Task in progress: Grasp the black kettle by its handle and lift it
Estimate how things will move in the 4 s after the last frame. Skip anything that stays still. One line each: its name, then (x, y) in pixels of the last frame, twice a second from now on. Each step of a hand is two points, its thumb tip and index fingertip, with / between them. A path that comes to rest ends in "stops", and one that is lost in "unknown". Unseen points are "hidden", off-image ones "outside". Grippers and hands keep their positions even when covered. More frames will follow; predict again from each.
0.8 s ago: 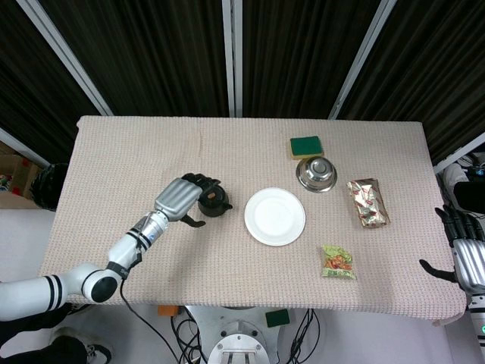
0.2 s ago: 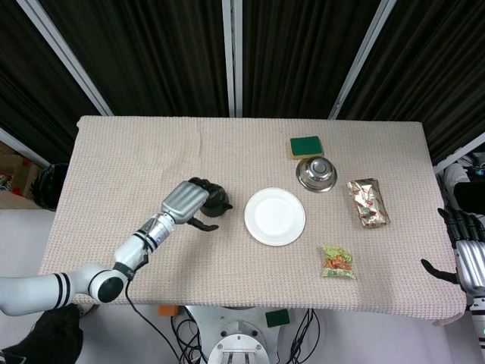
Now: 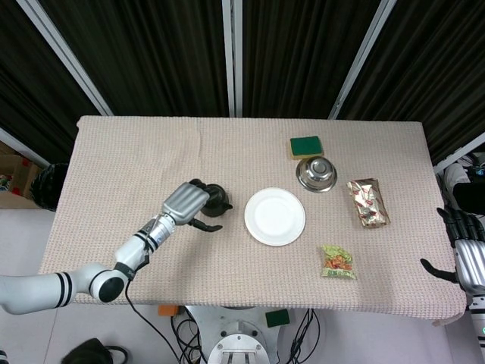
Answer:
black kettle: (213, 200) (213, 200) (213, 201) (210, 203) (205, 211) (202, 216) (202, 218) stops
left robot hand: (222, 227)/(214, 199) (219, 227)/(209, 205) (217, 229)/(204, 211) (215, 231)/(199, 218) (216, 231)/(196, 217) (213, 228)/(199, 214) (211, 224)/(200, 212) stops

